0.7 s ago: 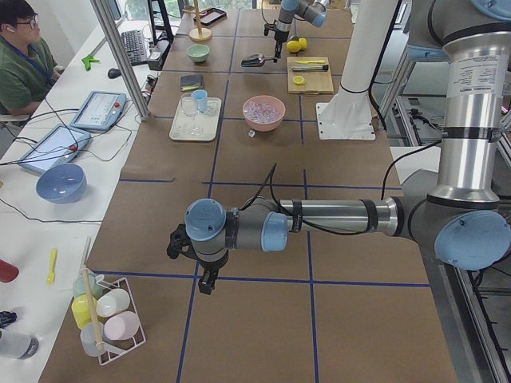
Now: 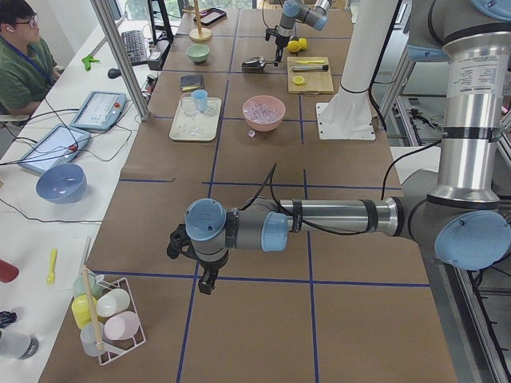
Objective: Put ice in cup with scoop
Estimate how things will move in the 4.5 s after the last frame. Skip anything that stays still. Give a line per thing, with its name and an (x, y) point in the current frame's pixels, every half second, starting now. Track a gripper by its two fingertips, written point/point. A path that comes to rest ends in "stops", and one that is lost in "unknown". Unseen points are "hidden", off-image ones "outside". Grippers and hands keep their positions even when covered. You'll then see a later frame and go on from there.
robot's right gripper: (277, 68)/(277, 66) (278, 70)/(278, 65) (276, 60)/(276, 52) (266, 39)/(264, 32) (259, 18)/(257, 12) (264, 5)/outside (268, 3)/outside (266, 6)/outside stops

